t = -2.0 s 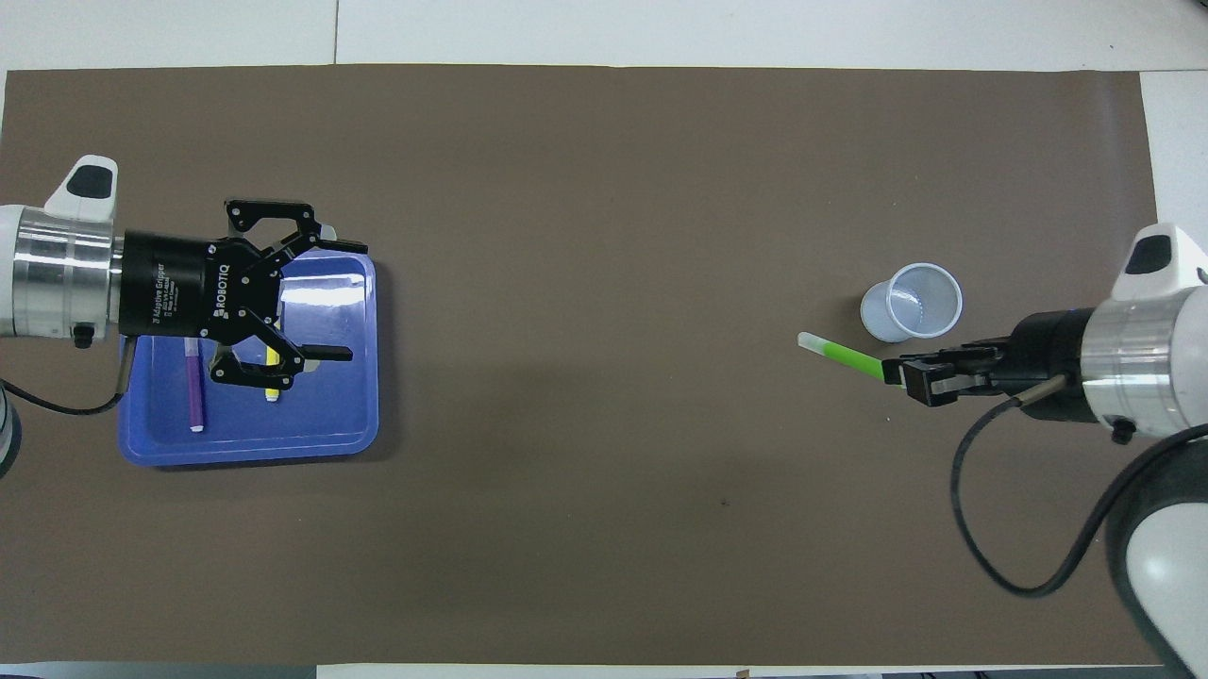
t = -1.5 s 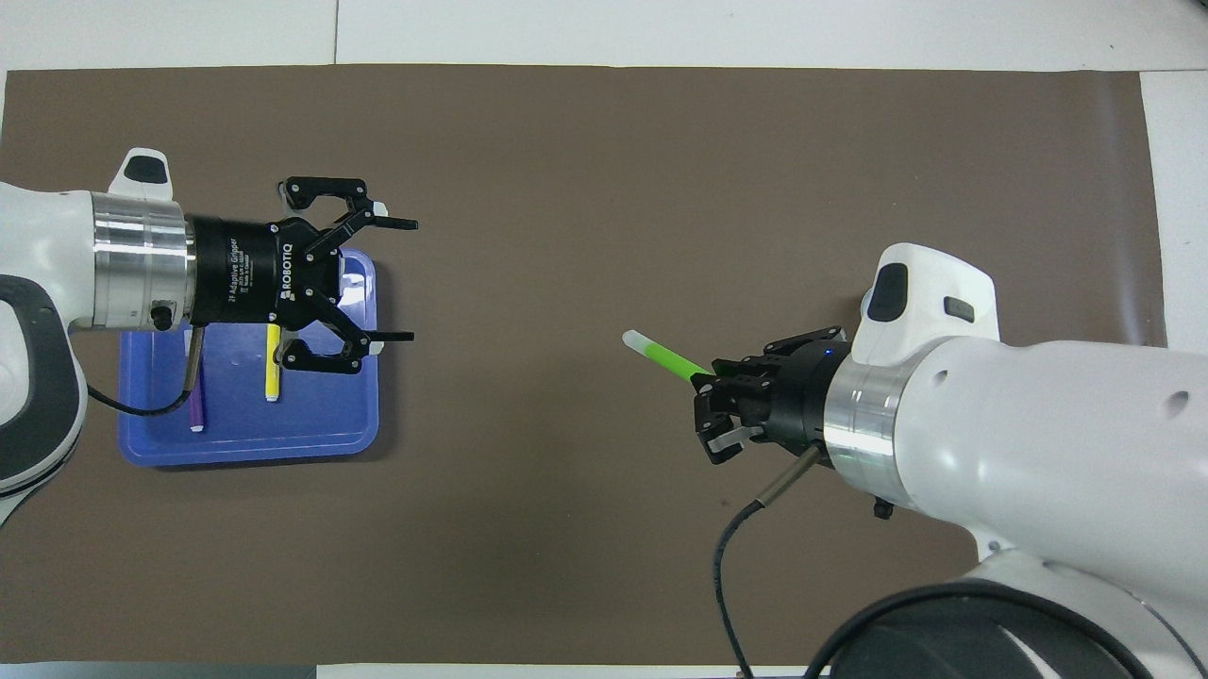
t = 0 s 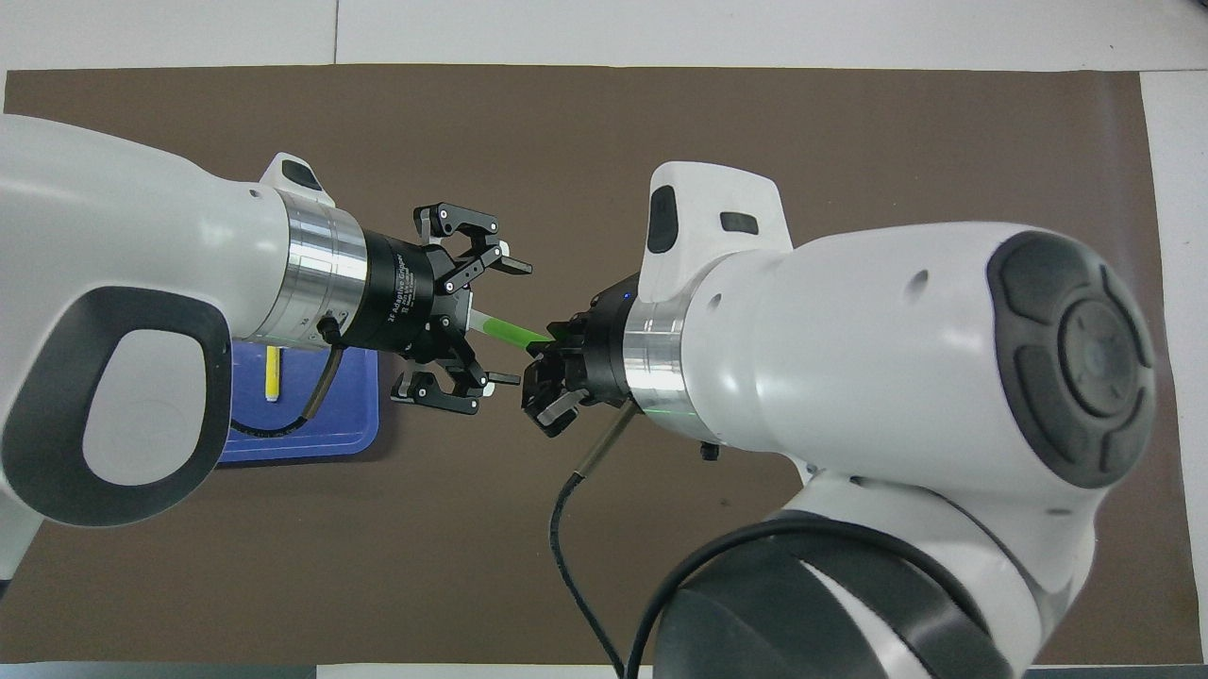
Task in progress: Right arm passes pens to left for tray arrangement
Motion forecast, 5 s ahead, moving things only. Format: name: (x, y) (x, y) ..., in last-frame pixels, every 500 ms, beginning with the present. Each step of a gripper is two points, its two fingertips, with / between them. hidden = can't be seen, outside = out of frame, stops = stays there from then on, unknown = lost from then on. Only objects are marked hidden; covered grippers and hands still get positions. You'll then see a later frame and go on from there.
green pen: (511, 334) (508, 334) (505, 334) (504, 334) (505, 334) (506, 334) (509, 334) (485, 321) (395, 346) (308, 374) (284, 374)
robot's left gripper: (519, 269)/(509, 372) (519, 288)/(509, 374) (513, 298)/(501, 373) (492, 290)/(479, 361) (499, 316)/(494, 342) (499, 318)/(494, 339) (500, 318)/(495, 338) (486, 309)/(481, 329) (397, 309)/(388, 325) (316, 341)/(304, 348) (298, 346)/(285, 346)
robot's right gripper: (560, 334)/(546, 349) (558, 334)/(543, 349) (553, 335)/(539, 350) (553, 335)/(539, 350) (553, 333)/(539, 348) (552, 331)/(538, 346) (560, 323)/(531, 354) (602, 292)/(525, 372) (753, 245)/(673, 303) (909, 241)/(822, 270) (1046, 257)/(952, 258)

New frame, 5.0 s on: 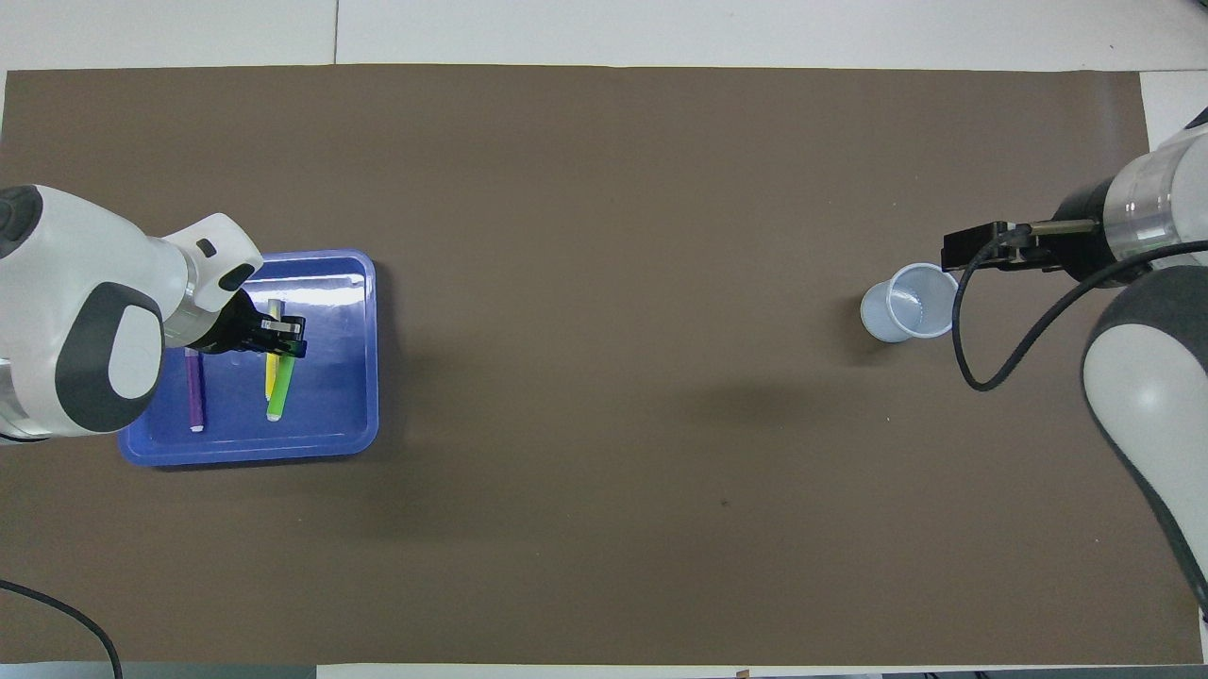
green pen: (283, 373) (293, 375) (304, 366) (313, 362) stops
robot's left gripper: (299, 348)/(286, 348) (308, 351)/(295, 351) (316, 343)/(304, 343) (323, 340)/(296, 341) (335, 337)/(272, 340) (327, 327)/(262, 330) (296, 300)/(223, 308) (247, 338)/(161, 344) (212, 365)/(110, 365) (210, 339)/(107, 336) (225, 334)/(123, 330)
robot's right gripper: (1053, 259)/(958, 259) (1105, 283)/(998, 276) (1105, 289)/(998, 281) (1117, 290)/(1011, 280) stops

